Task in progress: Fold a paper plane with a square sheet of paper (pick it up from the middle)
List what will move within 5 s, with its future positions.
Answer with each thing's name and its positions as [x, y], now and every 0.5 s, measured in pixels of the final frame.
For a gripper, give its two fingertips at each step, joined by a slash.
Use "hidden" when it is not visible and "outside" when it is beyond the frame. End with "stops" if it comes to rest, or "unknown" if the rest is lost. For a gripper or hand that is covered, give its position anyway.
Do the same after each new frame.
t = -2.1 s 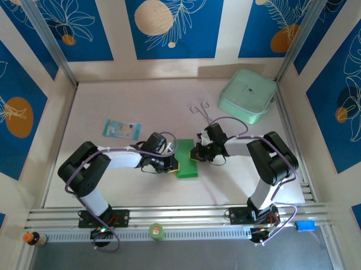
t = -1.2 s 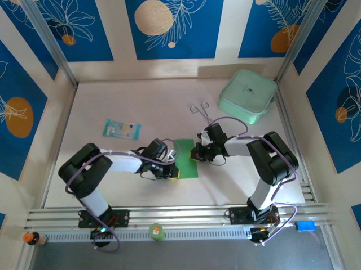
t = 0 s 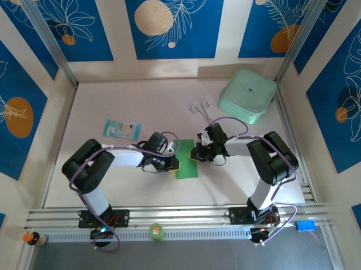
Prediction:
robot's left gripper: [179, 169]/[179, 168] [172, 172]/[173, 172] [178, 157]/[179, 156] [177, 159]/[177, 158] [179, 147]/[180, 147] stops
robot's right gripper: [191, 158]/[191, 158] [191, 158]/[191, 158] [191, 158]/[191, 158] [191, 158]/[191, 158] [191, 158]/[191, 158] [192, 154]/[195, 155] [198, 162]/[204, 167] [194, 169]/[200, 173] [192, 163]/[197, 167] [192, 158]/[196, 162] [191, 158]/[195, 161]

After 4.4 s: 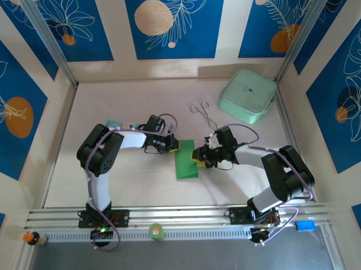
robot's left gripper: [179, 149]/[180, 149] [179, 149]/[180, 149] [179, 148]/[183, 146] [185, 150]/[190, 152] [193, 168]/[198, 178] [190, 164]/[195, 174] [192, 164]/[195, 171] [193, 168]/[193, 168] [191, 163]/[191, 164] stops
robot's right gripper: [191, 158]/[196, 162] [191, 158]/[195, 161] [193, 158]/[193, 158] [195, 154]/[195, 154] [195, 156]/[195, 156] [195, 156]/[195, 156] [195, 156]/[195, 157] [196, 155]/[198, 156] [203, 155]/[206, 157] [196, 167]/[196, 167] [193, 169]/[193, 169]

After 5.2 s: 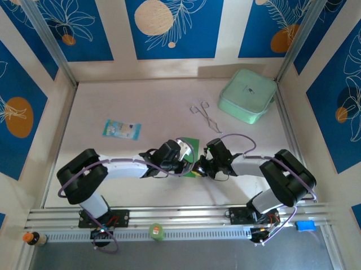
green paper sheet: [187, 157] [188, 156] [188, 155] [188, 155] [188, 155] [189, 155] [190, 156] [191, 157] [193, 159] [195, 161] [195, 161]

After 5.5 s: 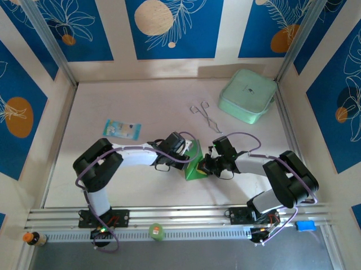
robot's right gripper: [198, 169]/[198, 169] [198, 169]/[198, 169] [199, 169]/[199, 169] [199, 169]/[199, 169] [199, 169]/[199, 169] [199, 169]/[199, 169] [199, 169]/[199, 169] [199, 169]/[200, 169] [198, 162]/[199, 162] [194, 160]/[194, 160] [195, 163]/[195, 163]

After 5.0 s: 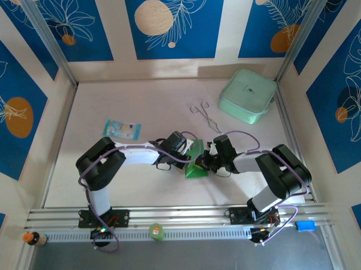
robot's left gripper: [187, 163]/[188, 163] [187, 163]/[188, 163] [188, 163]/[188, 163] [188, 163]/[188, 163] [188, 163]/[188, 163] [188, 163]/[188, 163] [187, 162]/[189, 163] [183, 155]/[185, 155] [193, 168]/[194, 168] [195, 172]/[195, 172] [192, 173]/[192, 173]
robot's right gripper: [195, 163]/[195, 163] [198, 156]/[198, 156] [200, 160]/[200, 160] [204, 157]/[204, 157] [203, 154]/[203, 154] [196, 162]/[196, 162] stops

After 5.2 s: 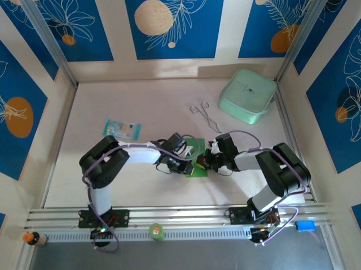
robot's left gripper: [191, 174]/[192, 174] [187, 176]/[187, 177] [190, 171]/[191, 171] [190, 171]/[191, 171] [189, 171]/[189, 171] [189, 172]/[189, 172] [189, 172]/[189, 172] [189, 172]/[189, 172] [189, 171]/[189, 171] [198, 165]/[199, 165] [196, 167]/[197, 167]
robot's right gripper: [196, 162]/[197, 162] [197, 162]/[197, 162] [197, 162]/[197, 162] [198, 162]/[198, 162] [193, 162]/[193, 162] [197, 161]/[197, 161] [207, 155]/[207, 155] [203, 153]/[203, 153] [201, 160]/[201, 160] stops

